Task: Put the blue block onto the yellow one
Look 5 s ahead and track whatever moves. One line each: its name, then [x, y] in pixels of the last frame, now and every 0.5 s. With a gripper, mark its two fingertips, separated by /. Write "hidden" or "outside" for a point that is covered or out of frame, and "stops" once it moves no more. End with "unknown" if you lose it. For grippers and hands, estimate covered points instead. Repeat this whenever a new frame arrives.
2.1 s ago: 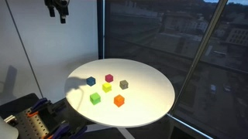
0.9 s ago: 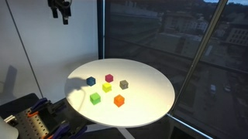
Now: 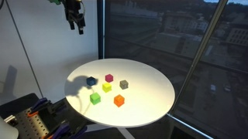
gripper: [81, 35]/[73, 30] [82, 45]/[75, 40] [85, 53]/[78, 48] [88, 59]/[81, 54] [88, 61]/[82, 56] [88, 61]/[82, 56] [89, 63]/[82, 58] [91, 69]/[84, 64] [92, 74]/[85, 70] [95, 76]/[88, 72] [94, 80]/[87, 76]

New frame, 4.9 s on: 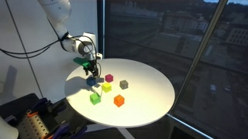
blue block: [91, 81] [91, 81] [91, 81] [91, 81] [90, 81] [91, 79] [93, 75] [96, 74] [98, 74] [100, 75] [101, 77]
gripper: [94, 80]/[88, 76] [93, 80]/[86, 76] [94, 81]/[87, 78] [93, 83]/[87, 80] [92, 84]/[87, 82] [92, 81]/[88, 79] [95, 77]/[91, 75] [97, 76]/[93, 73] [98, 76]/[95, 73] [100, 77]/[96, 75] [102, 79]/[99, 76]

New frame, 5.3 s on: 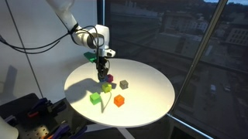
blue block: [102, 77] [103, 79] [105, 80] [106, 80] [107, 79] [107, 81] stops
gripper: [103, 79]/[100, 76] [103, 81]/[100, 77] [105, 82]/[102, 78] [105, 81]/[103, 78] [107, 81]/[104, 78] [107, 82]/[104, 79] [107, 83]/[104, 80] [107, 83]/[104, 80] [109, 83]/[104, 78] [108, 82]/[102, 77] [106, 75]/[100, 70]

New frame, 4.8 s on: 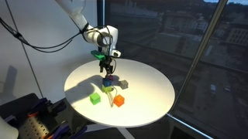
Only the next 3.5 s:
gripper: [107, 78]/[102, 73] [103, 72]/[97, 67] [98, 66]/[92, 62] [93, 62]/[86, 58] [90, 60]/[84, 55] [90, 57]/[84, 52] [90, 54]/[84, 50] [90, 54]/[83, 50]

